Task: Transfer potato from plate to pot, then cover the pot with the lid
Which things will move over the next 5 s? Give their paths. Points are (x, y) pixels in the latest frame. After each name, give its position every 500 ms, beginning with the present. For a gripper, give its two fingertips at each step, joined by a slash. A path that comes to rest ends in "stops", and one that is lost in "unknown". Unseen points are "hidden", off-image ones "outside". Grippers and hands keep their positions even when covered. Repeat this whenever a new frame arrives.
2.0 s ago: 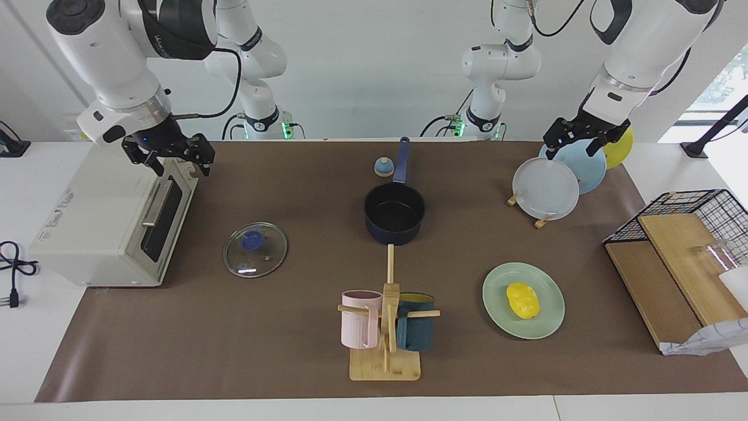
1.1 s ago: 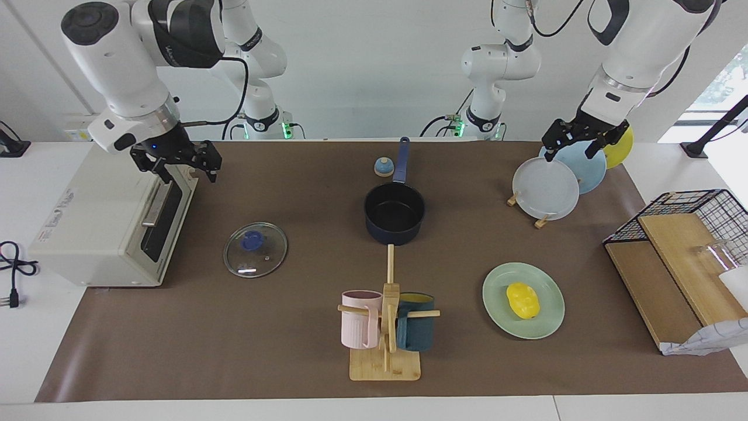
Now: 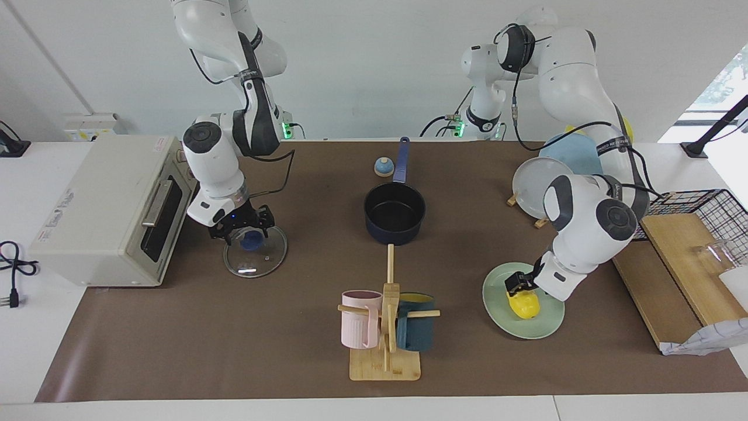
yellow potato: (522, 301) (523, 302) (528, 304) (504, 274) (439, 209) (405, 209) (395, 214) stops
glass lid with blue knob: (256, 249) (256, 249) (256, 249) (256, 249) (256, 249) (256, 249) (265, 241) (298, 225) (321, 216) (366, 200) (401, 205)
robot's left gripper: (513, 291)/(546, 288) (513, 298)/(545, 295) (516, 300)/(538, 297) (509, 249)/(534, 246) (401, 207)/(424, 206) (385, 210)/(406, 209) (382, 216)/(402, 214) (385, 215)/(407, 215) (401, 206)/(433, 204) (497, 184)/(534, 181) (557, 186)/(593, 184)
robot's right gripper: (231, 243)/(265, 236) (233, 242)/(266, 235) (235, 245)/(267, 238) (238, 249)/(269, 242) (238, 247)/(269, 239) (242, 247)/(265, 241) (251, 239)/(274, 232) (285, 221)/(309, 216) (308, 212)/(331, 208) (367, 189)/(389, 186) (391, 200)/(413, 199)

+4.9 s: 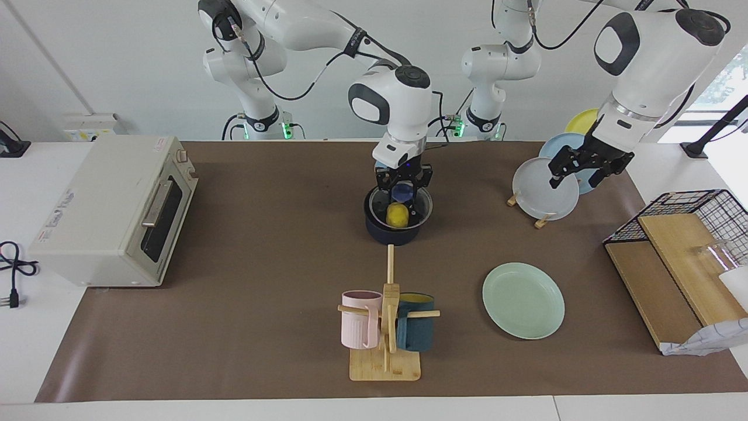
robot's left gripper: (555, 186)/(591, 184) (563, 168)/(601, 165) (562, 159)/(602, 158) stops
robot's right gripper: (390, 198)/(412, 197) (390, 202)/(412, 201) (384, 200)/(406, 200) (383, 200)/(407, 199) (379, 199)/(411, 198) (351, 189)/(387, 189) (241, 173)/(285, 170) (175, 181)/(217, 176) (167, 176)/(209, 174) (154, 174)/(197, 173) (159, 175)/(202, 173)

